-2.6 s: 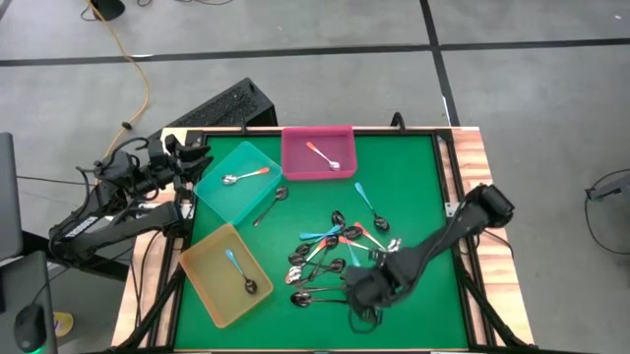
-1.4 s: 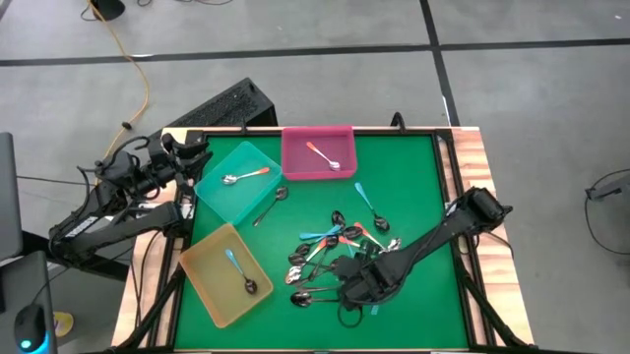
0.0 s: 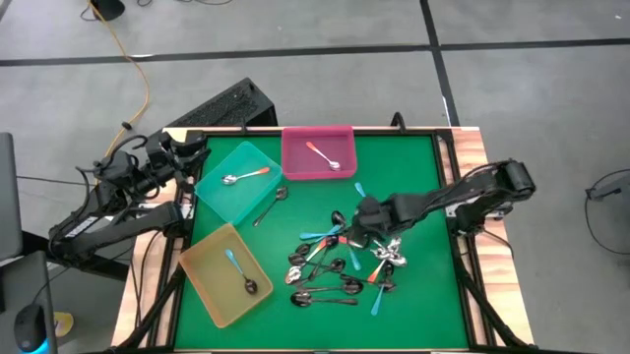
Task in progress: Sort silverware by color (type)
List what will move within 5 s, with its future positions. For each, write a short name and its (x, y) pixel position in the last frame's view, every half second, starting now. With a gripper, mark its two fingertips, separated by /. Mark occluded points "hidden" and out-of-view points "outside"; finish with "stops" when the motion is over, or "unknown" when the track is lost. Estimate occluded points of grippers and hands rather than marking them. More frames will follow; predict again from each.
blue-handled dark spoon: (372, 207) (372, 207) (372, 207) (372, 207) (372, 207) (372, 208) (371, 210) (369, 211) (361, 210) (348, 205) (338, 202)
robot's right gripper: (367, 224)/(377, 214) (375, 215)/(386, 207) (369, 209)/(379, 201) (361, 209)/(371, 201) (366, 212)/(376, 205) (372, 209)/(375, 207) (372, 209)/(373, 209) (366, 215)/(367, 214) (358, 212)/(359, 212) (347, 207)/(347, 207) (333, 199)/(333, 199)

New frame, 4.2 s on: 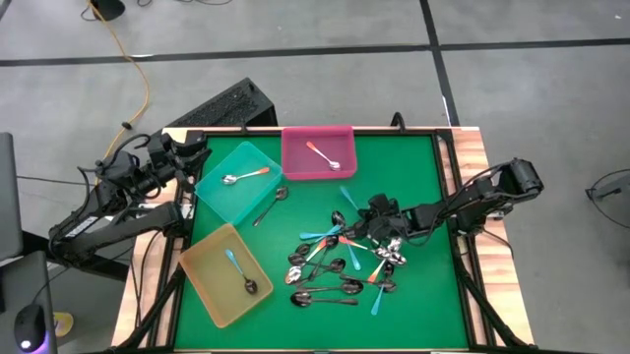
blue-handled dark spoon: (358, 209) (343, 203) (336, 201) (330, 199) (323, 198) (322, 198) (322, 199) (322, 199) (322, 198) (320, 199) (316, 204)
robot's right gripper: (357, 211)/(358, 211) (341, 204)/(341, 204) (330, 198)/(330, 197) (321, 198)/(321, 197) (321, 199)/(321, 198) stops

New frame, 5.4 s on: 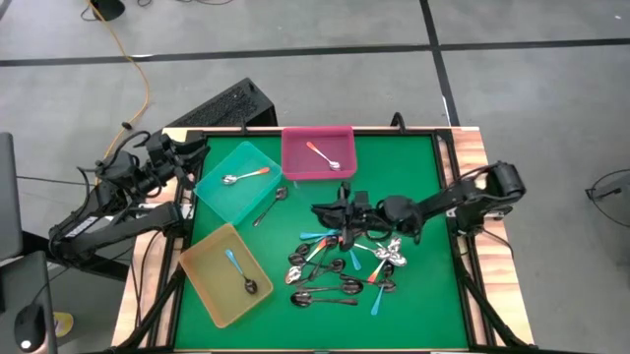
blue-handled dark spoon: (313, 207) (272, 226) (257, 237) (238, 250) (222, 257) (218, 256) (218, 253) (220, 253) (223, 247) (224, 239) (222, 232)
robot's right gripper: (312, 210)/(312, 209) (271, 229)/(271, 228) (258, 241)/(258, 240) (241, 257)/(240, 256) (223, 261)/(223, 260) (218, 273)/(218, 273) (223, 256)/(223, 255) (223, 256)/(223, 255) (228, 246)/(228, 245) (229, 243)/(229, 242) (227, 236)/(227, 236)

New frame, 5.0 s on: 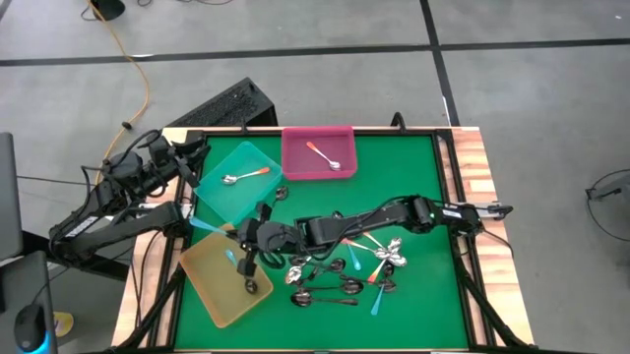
blue-handled dark spoon: (222, 232) (226, 238) (227, 236) (224, 250) (222, 260) (223, 267) stops
robot's right gripper: (227, 236)/(227, 236) (230, 240)/(230, 239) (230, 239)/(231, 238) (228, 249)/(228, 248) (225, 264)/(225, 263) (224, 269)/(224, 268) (225, 270)/(225, 269) (226, 271)/(226, 270) (226, 275)/(226, 274) (225, 270)/(226, 270) (225, 271)/(226, 269)

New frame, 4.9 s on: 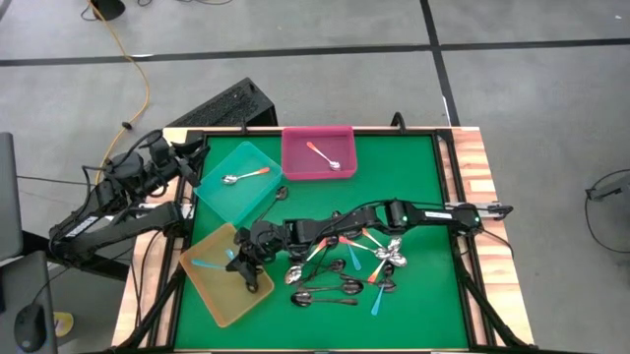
blue-handled dark spoon: (223, 267) (223, 267) (224, 281) stops
blue-handled dark spoon: (242, 272) (242, 272) (228, 281) stops
robot's left gripper: (204, 142)/(209, 147) (204, 142)/(209, 147) (204, 142)/(210, 147) (205, 146)/(211, 151) (206, 145)/(211, 151) (193, 150)/(196, 157) (206, 155)/(209, 161) (210, 156)/(212, 162) (209, 155)/(213, 159) stops
robot's right gripper: (225, 271)/(226, 269) (225, 271)/(226, 269) (224, 274)/(225, 269) (220, 264)/(220, 258) (240, 251)/(238, 243) (327, 198)/(327, 188) (369, 211)/(370, 201) (353, 214)/(355, 207) (344, 206)/(348, 200) (350, 198)/(354, 194) (361, 220)/(366, 216)

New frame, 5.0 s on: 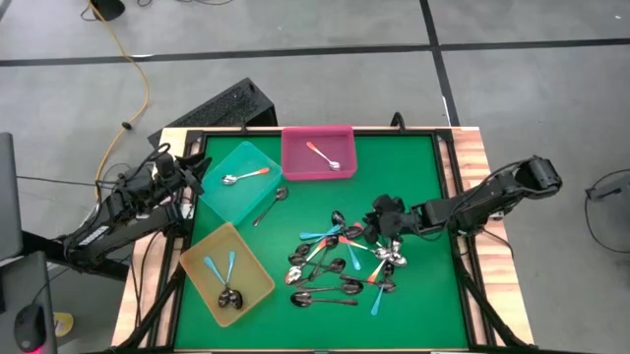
robot's right gripper: (361, 220)/(366, 216) (363, 223)/(367, 220) (366, 221)/(369, 217) (350, 200)/(355, 194) (334, 154)/(340, 147) (323, 148)/(330, 139) (322, 162)/(329, 154) (325, 166)/(331, 158) (326, 169)/(331, 163) stops

